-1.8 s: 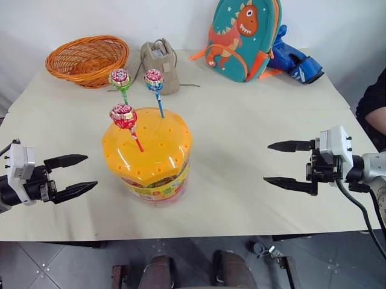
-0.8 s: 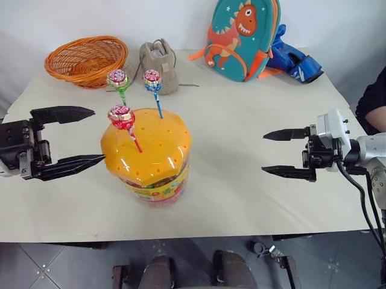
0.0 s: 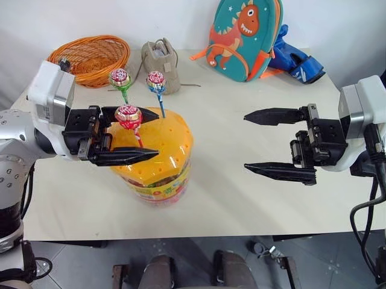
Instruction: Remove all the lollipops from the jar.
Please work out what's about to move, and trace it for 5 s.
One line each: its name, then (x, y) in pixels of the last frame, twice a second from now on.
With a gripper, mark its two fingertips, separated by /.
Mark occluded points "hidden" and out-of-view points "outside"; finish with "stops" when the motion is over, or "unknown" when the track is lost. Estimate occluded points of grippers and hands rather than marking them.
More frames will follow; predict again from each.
red lollipop: (131, 122) (118, 110) (55, 35) (67, 120) (87, 157) hidden hidden hidden hidden hidden hidden
green lollipop: (121, 84) (122, 79) (115, 82) (118, 82) (118, 81) (118, 81) (118, 81) (115, 77) (102, 54) (76, 61) (61, 139)
blue lollipop: (157, 88) (156, 84) (151, 87) (152, 86) (151, 86) (150, 86) (150, 86) (151, 84) (145, 89) (138, 94) (134, 92)
candy jar with yellow lid: (150, 156) (148, 152) (142, 154) (144, 154) (144, 154) (144, 154) (144, 154) (143, 152) (135, 152) (130, 152) (129, 153)
left gripper: (160, 116)/(159, 152) (151, 126)/(151, 131) (106, 56)/(106, 61) (92, 131)/(91, 134) (83, 162)/(95, 165) (80, 118)/(99, 135) (108, 79)/(118, 111) (132, 84)/(135, 101) (131, 71)/(131, 76) (101, 76)/(101, 79) (75, 148)/(75, 150)
right gripper: (244, 118)/(244, 165) (248, 119)/(249, 165) (249, 116)/(254, 164) (233, 127)/(242, 175) (226, 132)/(234, 178) (233, 125)/(240, 170) (241, 100)/(247, 155) (249, 105)/(252, 156) (259, 117)/(259, 162) (261, 120)/(261, 162) (255, 118)/(254, 159)

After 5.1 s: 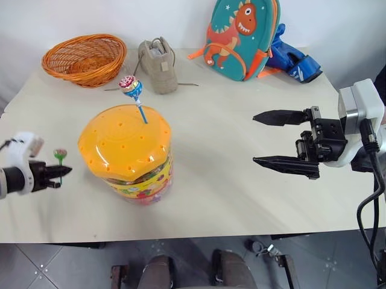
green lollipop: (60, 160) (63, 163) (79, 152) (79, 150) (75, 152) (72, 153) (66, 156) (66, 156) (67, 155) (68, 154) (70, 154)
blue lollipop: (133, 92) (138, 92) (138, 92) (132, 93) (128, 94) (124, 95) (117, 97) (152, 94) (207, 100) (241, 134) (239, 154)
candy jar with yellow lid: (128, 153) (131, 152) (131, 152) (128, 153) (124, 154) (121, 155) (116, 157) (116, 157) (118, 156) stops
left gripper: (72, 168)/(72, 170) (68, 165)/(85, 169) (65, 124)/(86, 136) (75, 86)/(86, 120) (67, 97)/(74, 135) (54, 120)/(59, 157) (48, 120)/(58, 155) (45, 125)/(55, 159) (37, 133)/(48, 166) (41, 141)/(52, 174) (56, 147)/(64, 182)
right gripper: (253, 118)/(253, 159) (252, 119)/(252, 159) (254, 113)/(253, 154) (257, 93)/(252, 135) (214, 85)/(208, 124) (159, 79)/(154, 114) (117, 88)/(112, 115) (140, 94)/(138, 104) (197, 101)/(196, 107) (238, 130)/(236, 136) (248, 137)/(243, 150)

